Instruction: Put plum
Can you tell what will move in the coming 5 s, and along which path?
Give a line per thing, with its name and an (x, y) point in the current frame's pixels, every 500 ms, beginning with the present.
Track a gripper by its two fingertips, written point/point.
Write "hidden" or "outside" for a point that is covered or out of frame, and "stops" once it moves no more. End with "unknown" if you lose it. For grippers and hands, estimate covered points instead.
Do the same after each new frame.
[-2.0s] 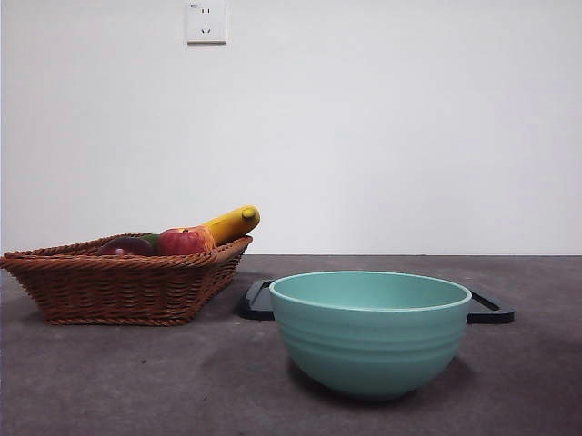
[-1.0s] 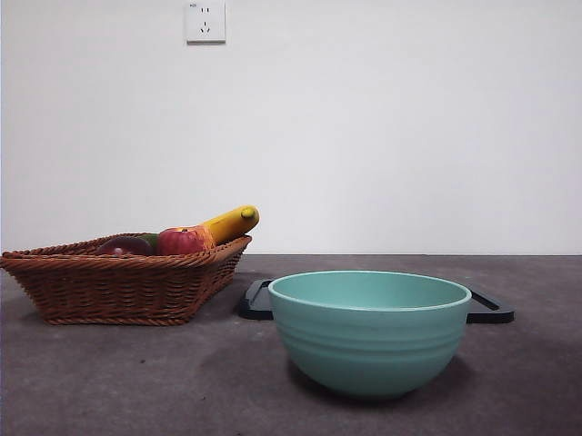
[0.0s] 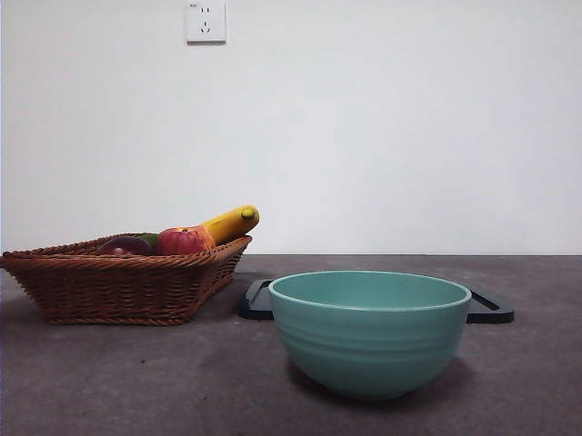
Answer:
dark purple plum: (125, 263) (125, 263) (125, 263) (125, 263) (125, 263) (125, 263) (125, 263) (124, 263) (146, 219) (216, 83) (337, 180)
left gripper: outside outside outside (3, 32)/(38, 0) (11, 47)/(56, 11) (67, 123)/(133, 95) (93, 231)/(157, 224) (97, 266)/(156, 264) (123, 234)/(174, 231) (197, 106)/(247, 101) (321, 204)/(377, 200)
right gripper: outside (545, 0)/(554, 6) (537, 0)/(548, 15) (537, 0)/(565, 43) stops

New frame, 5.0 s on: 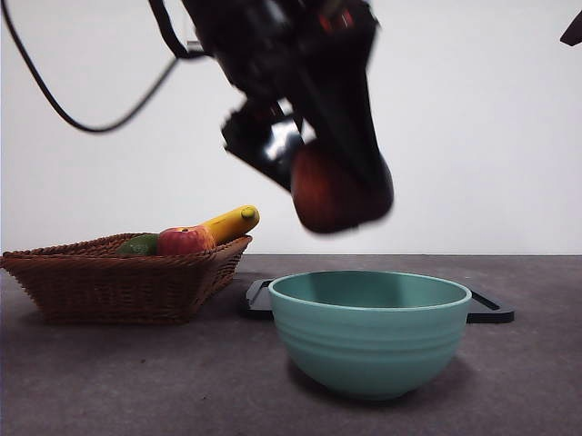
dark purple plum: (342, 184) (366, 309) (371, 321) (371, 321) (371, 321) (371, 321) (371, 321) (371, 321) (371, 321) (362, 277) (349, 233)
teal bowl: (370, 334) (370, 334) (370, 334) (370, 334) (370, 334) (370, 334) (370, 334) (370, 334) (370, 334) (360, 290) (345, 243)
left gripper: (326, 208)/(382, 204) (341, 318)/(395, 333) (341, 312)/(407, 330) (325, 136)/(381, 118) (153, 19)/(195, 0) (88, 102)/(115, 0) stops
right gripper: (537, 0)/(565, 43) (537, 0)/(565, 43) (537, 0)/(565, 43) (537, 0)/(565, 43) (537, 0)/(565, 43) (536, 0)/(565, 43) (528, 8)/(560, 58) (435, 198)/(492, 227) (418, 295)/(463, 300) (406, 266)/(422, 267) (390, 224)/(404, 227)

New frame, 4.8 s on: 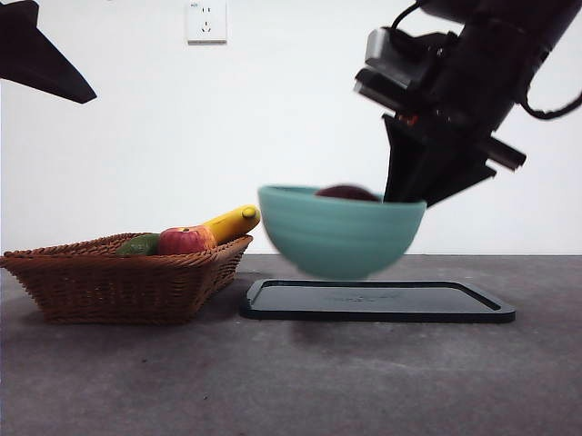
dark purple plum: (346, 221) (353, 248) (356, 266) stops
teal bowl: (341, 232) (350, 257) (356, 273) stops
left gripper: (91, 100)/(115, 0) (91, 100)/(115, 0) (91, 100)/(115, 0) (91, 100)/(115, 0) (91, 100)/(115, 0) (91, 100)/(115, 0) (124, 84)/(150, 0) (227, 69)/(268, 15) (304, 145)/(348, 117) (331, 222)/(375, 214) (340, 256)/(382, 254)
right gripper: (388, 211)/(404, 214) (392, 240)/(404, 243) (396, 237)/(413, 241) (425, 132)/(454, 142) (494, 83)/(522, 106) (539, 51)/(567, 82) (540, 50)/(568, 81) stops

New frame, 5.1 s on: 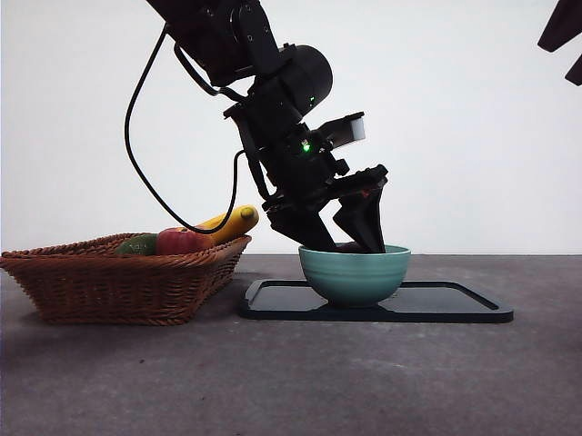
dark purple plum: (356, 267) (356, 266) (357, 237) hidden (108, 92) (116, 222) (121, 261) stops
left gripper: (341, 261)/(383, 260) (345, 261)/(378, 261) (343, 226)/(378, 230) outside (86, 79)/(131, 78) (100, 213)/(141, 212) (108, 257)/(149, 255) (100, 235)/(157, 227) (93, 135)/(144, 100) (64, 71)/(102, 0) (50, 72)/(87, 0)
right gripper: (543, 48)/(570, 82) (543, 48)/(570, 82) (541, 48)/(569, 81) (540, 47)/(567, 80) (540, 47)/(567, 80) (540, 47)/(567, 80) (540, 47)/(567, 80) (540, 47)/(567, 80) (538, 46)/(565, 78) (529, 40)/(557, 73) (523, 35)/(551, 69)

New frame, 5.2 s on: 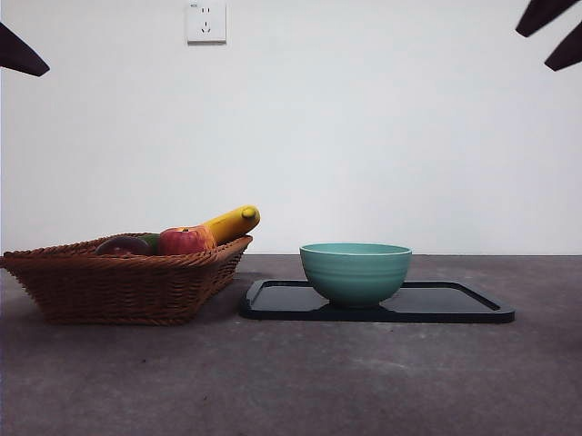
teal bowl: (356, 274) (356, 274) (356, 274) (356, 274) (357, 274) (365, 216) (388, 111) (380, 200) (368, 308) (367, 331) (367, 332)
right gripper: (520, 34)/(549, 67) (453, 52)/(491, 76) (405, 164)/(440, 176) (390, 239)/(421, 246) (392, 254)/(411, 258) (405, 200)/(416, 203) (437, 90)/(450, 98) (429, 173)/(444, 179) (415, 277)/(431, 277) (403, 251)/(434, 254) (391, 154)/(435, 171)

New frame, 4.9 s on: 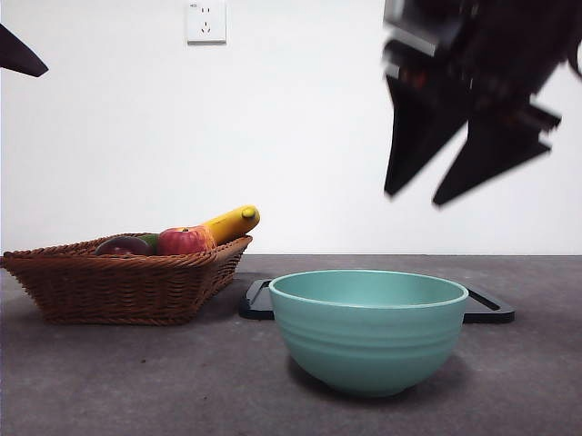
left gripper: (45, 73)/(81, 0) (45, 73)/(81, 0) (45, 73)/(81, 0) (45, 73)/(81, 0) (55, 43)/(69, 15) (59, 33)/(65, 22) outside outside outside outside outside
right gripper: (388, 194)/(436, 203) (401, 0)/(432, 47) (459, 0)/(484, 59) (459, 0)/(484, 59) (459, 15)/(472, 39) (460, 22)/(467, 32) stops

